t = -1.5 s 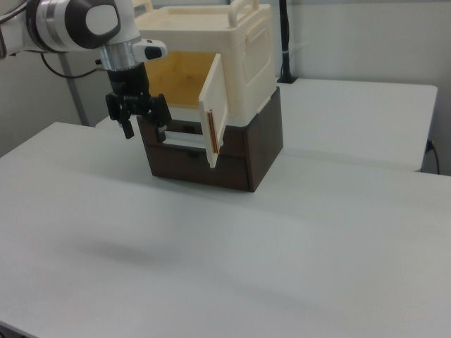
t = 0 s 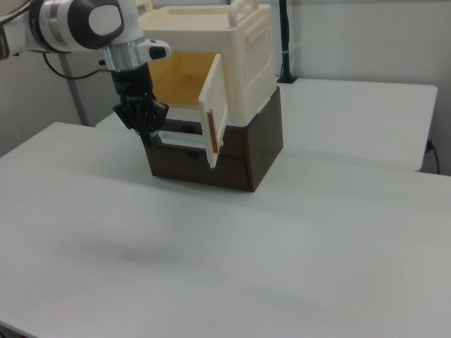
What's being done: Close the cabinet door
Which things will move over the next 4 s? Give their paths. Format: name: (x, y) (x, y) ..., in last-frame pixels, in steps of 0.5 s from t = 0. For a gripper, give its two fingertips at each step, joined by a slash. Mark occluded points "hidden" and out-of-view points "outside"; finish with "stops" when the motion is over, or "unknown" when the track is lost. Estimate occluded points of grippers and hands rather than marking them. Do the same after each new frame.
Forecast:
cream cabinet door: (215, 107) (215, 107) (215, 107) (215, 107) (211, 107) (189, 105) (175, 87) (178, 84) (181, 81)
gripper: (155, 145)/(150, 145) (154, 123)/(154, 123) (171, 80)/(171, 80) (220, 74)/(220, 74) (237, 90)/(237, 90) (193, 80)/(193, 79) (182, 77)/(181, 77) (185, 82)/(185, 82) (177, 114)/(175, 114)

